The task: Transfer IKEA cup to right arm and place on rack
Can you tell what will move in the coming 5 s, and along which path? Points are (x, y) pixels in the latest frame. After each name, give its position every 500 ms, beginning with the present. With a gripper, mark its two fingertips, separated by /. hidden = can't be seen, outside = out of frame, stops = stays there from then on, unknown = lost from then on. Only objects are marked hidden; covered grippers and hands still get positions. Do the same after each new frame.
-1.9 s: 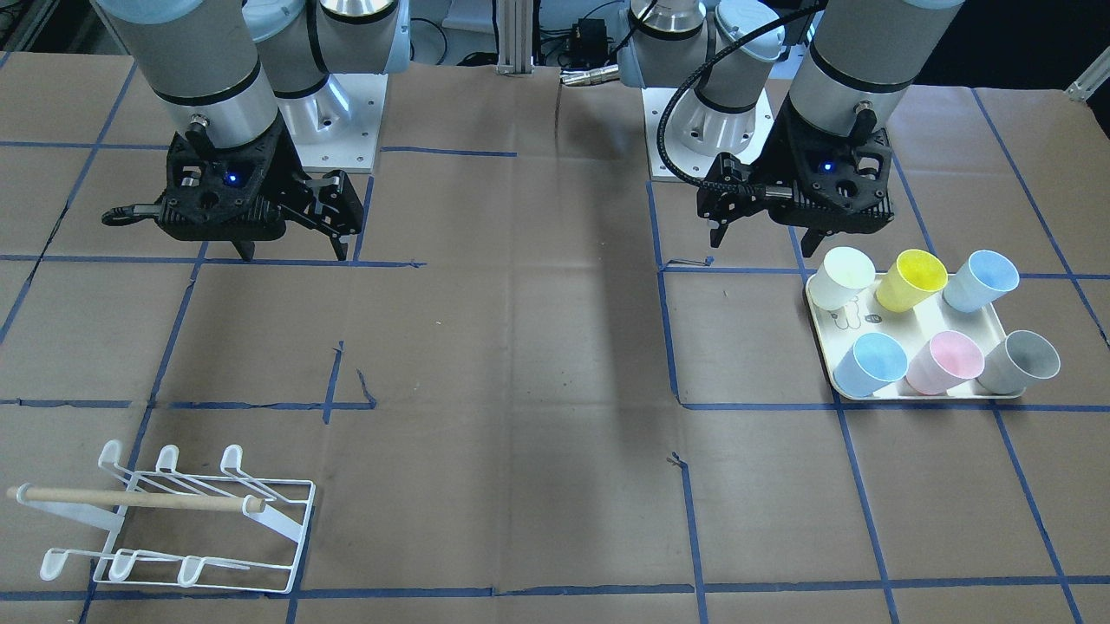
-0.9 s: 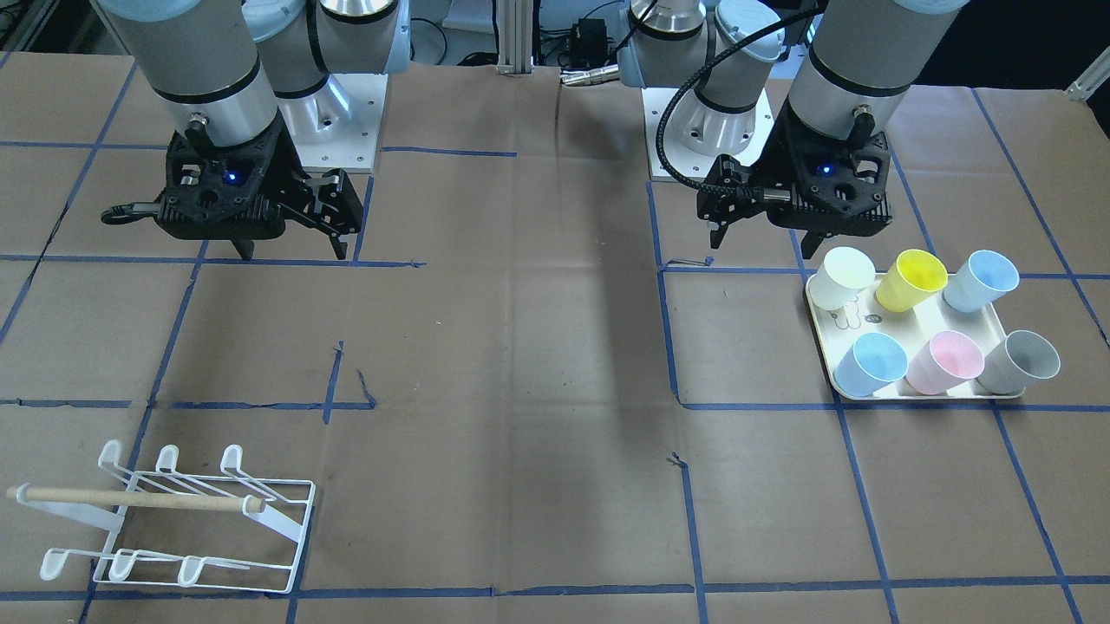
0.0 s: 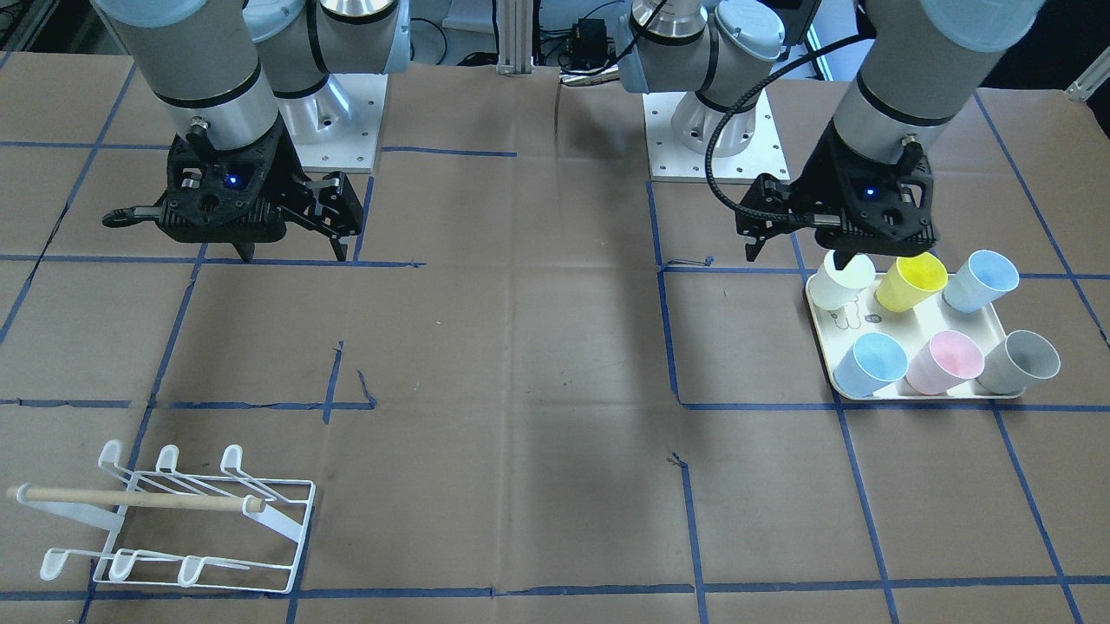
light blue cup: (871, 364) (871, 364) (871, 364) (871, 364) (871, 364) (871, 364) (871, 364) (881, 368) (908, 370) (960, 372) (927, 422)
robot's left gripper: (834, 264)/(754, 257) (908, 271)/(834, 264) (931, 291)/(862, 285) (910, 333)/(845, 328) (898, 356)/(836, 351) (885, 359)/(827, 354) (879, 356)/(830, 353) (861, 357)/(852, 357) (888, 357)/(886, 357) (945, 352)/(943, 351) (939, 373)/(937, 373)
robot's right gripper: (341, 254)/(257, 255) (341, 255)/(258, 256) (342, 255)/(258, 256) (342, 255)/(258, 256) (342, 255)/(258, 256) (342, 255)/(258, 256) (342, 255)/(258, 256) (342, 255)/(258, 256) (342, 255)/(258, 256) (342, 259)/(258, 260) (359, 278)/(276, 279)

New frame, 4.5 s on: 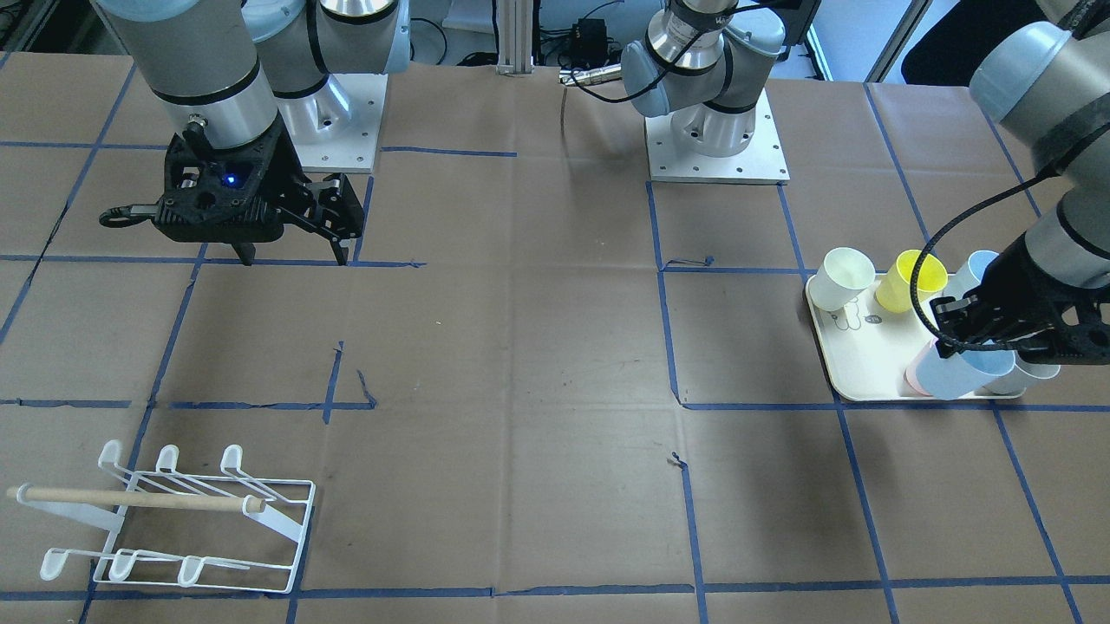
light blue cup: (963, 367) (930, 417) (898, 467) (839, 493) (728, 467) (616, 441) (538, 423) (519, 417) stops
robot's left gripper: (940, 352)/(938, 352) (943, 368)/(941, 368) (887, 430)/(885, 430) (813, 470)/(811, 469) (684, 449)/(681, 447) (590, 404)/(588, 402) (539, 380)/(538, 378) (522, 377)/(521, 375) stops
robot's right gripper: (342, 258)/(258, 259) (358, 275)/(274, 277) (377, 304)/(301, 303) (415, 322)/(353, 324) (433, 312)/(402, 324) (415, 322)/(425, 333) (452, 353)/(453, 355) (477, 369)/(470, 372) (486, 397)/(480, 395) (490, 418)/(483, 413) (494, 434)/(487, 427)

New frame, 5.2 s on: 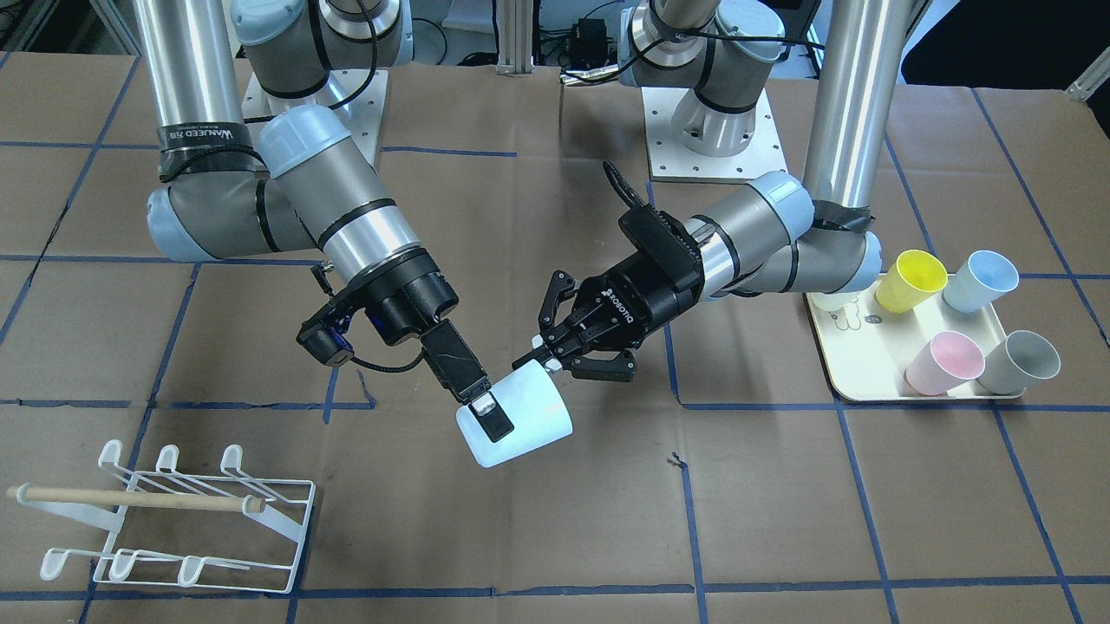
light blue cup: (515, 416) (515, 416) (511, 419) (490, 431) (469, 443) (404, 474) (302, 519) (199, 565) (158, 583) (162, 582) (171, 580)
robot's left gripper: (516, 376)/(515, 374) (516, 375)/(515, 373) (517, 376)/(514, 371) (528, 387)/(507, 357) (583, 411)/(534, 348) (688, 465)/(627, 405) (786, 595)/(707, 549) (795, 577)/(711, 558) (801, 444)/(721, 439) (815, 324)/(733, 320) (809, 254)/(734, 251)
robot's right gripper: (501, 433)/(493, 426) (514, 434)/(504, 426) (519, 436)/(511, 430) (518, 435)/(510, 430) (502, 449)/(496, 443) (399, 498)/(396, 495) (299, 536)/(266, 542) (201, 581)/(133, 592) (183, 607)/(109, 619) (191, 600)/(119, 610) (200, 593)/(130, 602)

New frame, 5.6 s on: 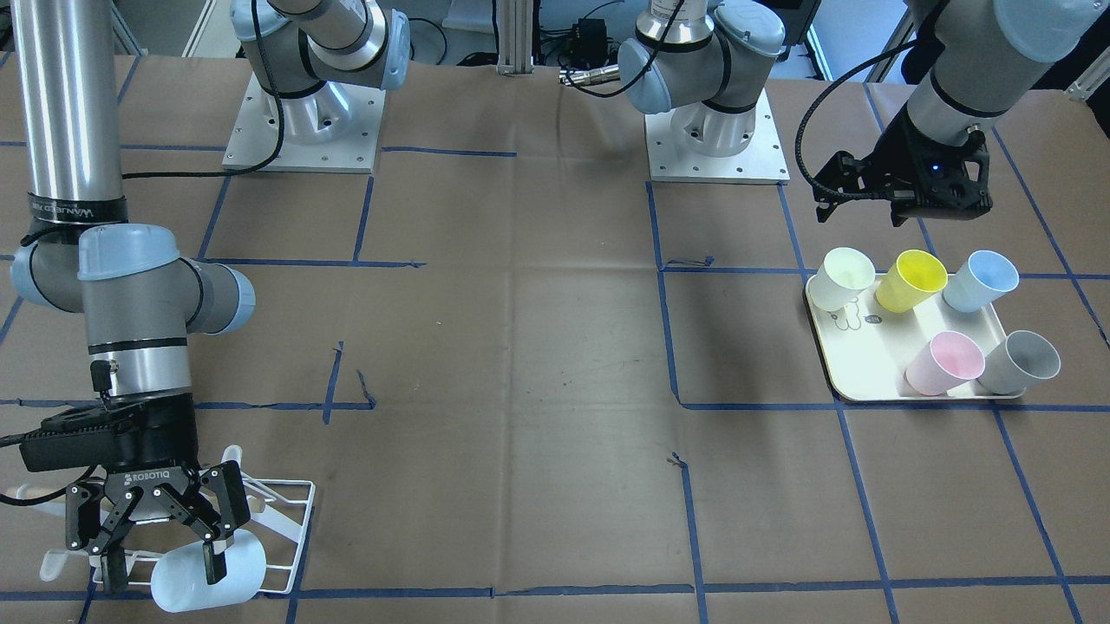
white cup: (841, 279) (841, 279) (841, 279) (841, 279) (841, 279) (848, 281) (855, 284) (894, 299) (922, 328) (897, 385) (872, 442)
robot's left gripper: (889, 223)/(821, 220) (902, 231)/(840, 227) (881, 243)/(823, 241) (863, 265)/(808, 263) (853, 273)/(799, 271) (848, 271)/(805, 270) (835, 275)/(832, 275) (867, 288)/(864, 288) (921, 313)/(918, 313) (904, 367)/(902, 367) (855, 417)/(853, 416)
robot's right gripper: (213, 579)/(121, 590) (215, 571)/(115, 586) (269, 506)/(166, 531) (340, 415)/(280, 441) (419, 353)/(400, 378) (423, 322)/(433, 349) (419, 304)/(432, 339) stops

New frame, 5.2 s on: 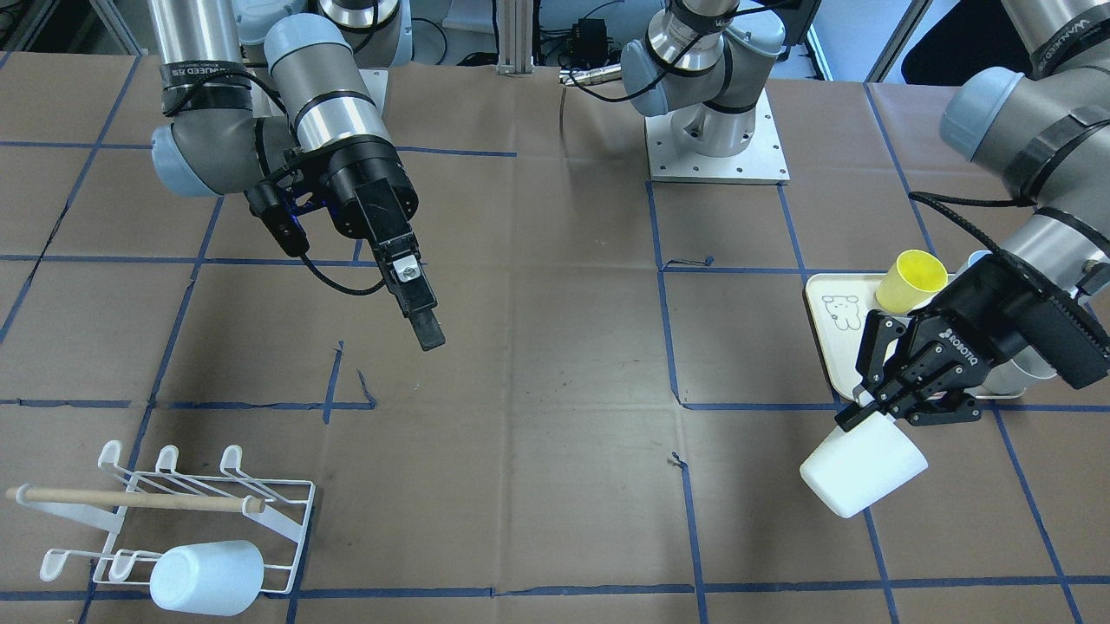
white cup: (862, 465) (759, 463) (657, 462) (569, 447) (534, 421) (527, 415) (519, 410) stops
robot's left gripper: (840, 431)/(838, 429) (775, 477)/(773, 474) (649, 456)/(647, 453) (567, 411)/(566, 408) (519, 380)/(517, 378) stops
robot's right gripper: (422, 311)/(434, 344) (422, 311)/(433, 344) (422, 318)/(434, 348) (433, 347)/(443, 365) (451, 377)/(457, 385) (456, 391)/(461, 393) (464, 400)/(468, 400) (487, 417)/(487, 415) (495, 427)/(494, 424) (508, 429)/(503, 427) (513, 434)/(509, 432)

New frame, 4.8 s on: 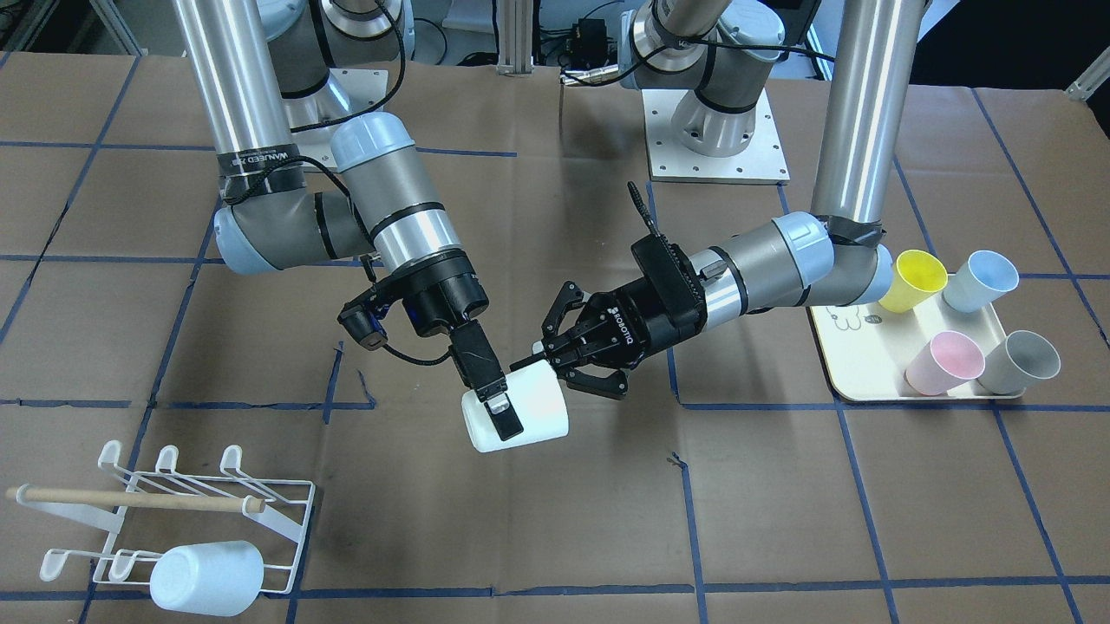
white cup: (515, 407) (516, 406) (516, 405) (495, 410) (427, 431) (360, 451) (261, 474) (147, 499) (78, 522) (42, 544) (14, 562)
robot's left gripper: (513, 377)/(512, 374) (513, 378)/(511, 373) (529, 403)/(509, 364) (571, 417)/(529, 340) (646, 438)/(595, 363) (714, 509)/(647, 447) (749, 519)/(677, 494) (775, 451)/(700, 449) (816, 367)/(734, 370) (811, 329)/(730, 332) (801, 286)/(723, 290)
robot's right gripper: (510, 431)/(506, 429) (514, 433)/(510, 431) (514, 432)/(510, 430) (514, 431)/(510, 429) (488, 443)/(485, 441) (373, 475)/(361, 479) (271, 496)/(235, 503) (163, 521)/(105, 525) (57, 544)/outside (33, 575)/outside (28, 588)/outside

